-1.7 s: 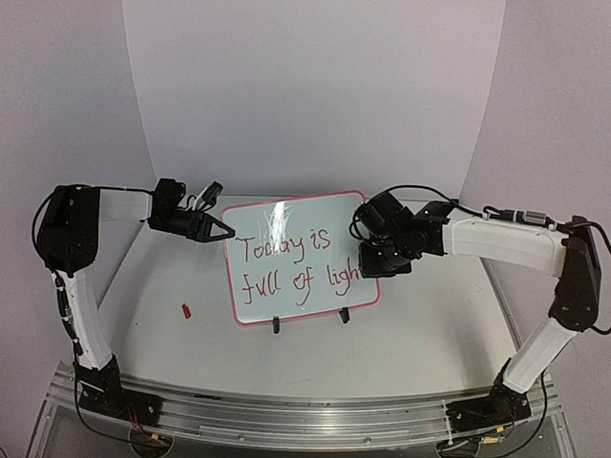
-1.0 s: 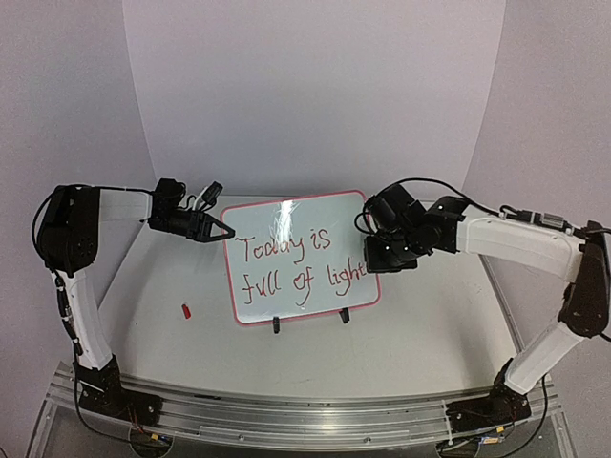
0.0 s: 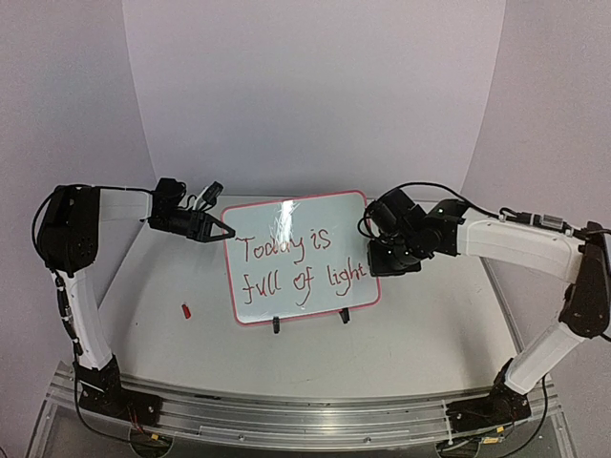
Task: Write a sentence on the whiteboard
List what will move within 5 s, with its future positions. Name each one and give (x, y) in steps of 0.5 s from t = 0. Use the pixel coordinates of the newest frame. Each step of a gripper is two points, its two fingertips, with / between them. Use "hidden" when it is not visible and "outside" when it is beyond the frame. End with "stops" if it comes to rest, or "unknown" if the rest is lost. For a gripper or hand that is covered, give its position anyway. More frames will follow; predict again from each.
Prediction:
white marker: hidden hidden hidden hidden hidden (407, 235) (409, 238) (412, 241) (416, 257) (424, 268) (432, 271)
robot's left gripper: (234, 235)/(234, 235) (234, 235)/(234, 235) (234, 235)/(234, 235) (234, 235)/(234, 235) (235, 235)/(235, 235) (239, 240)/(239, 241) (237, 247)/(238, 249) (210, 240)/(218, 244) (137, 249)/(165, 228) (145, 292)/(170, 269) (168, 311)/(189, 297)
robot's right gripper: (378, 266)/(379, 266) (377, 270)/(378, 270) (377, 270)/(378, 270) (377, 270)/(378, 270) (382, 244)/(383, 244) (406, 237)/(407, 237) (407, 237)/(408, 237) (410, 238)/(411, 238) (415, 257)/(415, 257) (424, 269)/(425, 269) (431, 270)/(432, 270)

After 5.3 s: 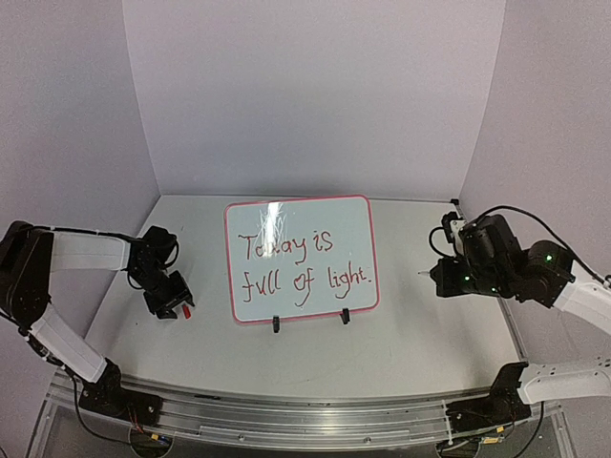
white marker: (434, 273) (436, 274) (435, 272) (433, 270) (423, 262) (390, 264) (375, 262) (373, 270) (372, 275) (370, 277) (368, 277)
red marker cap: (186, 311) (186, 311) (187, 264) (189, 217) (245, 188) (318, 258) (341, 286) (336, 291) stops
robot's left gripper: (176, 315)/(192, 304) (184, 314)/(193, 308) (189, 308)/(191, 307) (187, 247)/(189, 246) (241, 179)/(242, 180) (331, 283)/(331, 285) (338, 287)/(337, 290) (334, 292)/(334, 295) stops
robot's right gripper: (433, 272)/(434, 272) (436, 273)/(437, 273) (440, 273)/(440, 273) (437, 272)/(437, 272) (421, 261)/(422, 261) (395, 262)/(396, 262) (376, 261)/(376, 261) (375, 267)/(375, 267) (373, 274)/(373, 274) (371, 274)/(371, 274) (368, 275)/(368, 275)

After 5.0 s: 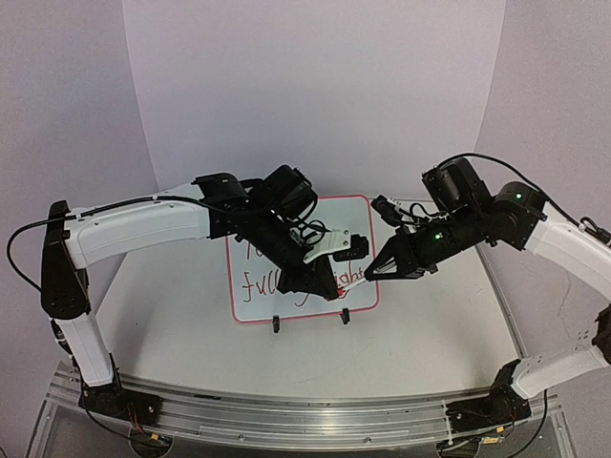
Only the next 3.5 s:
white marker: (368, 277) (367, 281) (366, 280) (391, 274) (419, 269) (438, 267) hidden (430, 324)
red marker cap: (338, 293) (345, 297) (344, 293) (373, 281) (404, 268) (426, 259) hidden (431, 335)
robot's left gripper: (336, 293)/(336, 296) (344, 297)/(344, 299) (345, 292)/(345, 295) (343, 292)/(343, 298) (370, 240)/(364, 297) (209, 193)/(248, 187) (154, 253)/(185, 232) (150, 256)/(179, 233)
robot's right gripper: (368, 275)/(368, 275) (360, 284)/(361, 284) (358, 284)/(359, 284) (356, 285)/(357, 285) (441, 223)/(441, 223) (434, 266)/(435, 266) (426, 294)/(427, 294) (427, 312)/(431, 313)

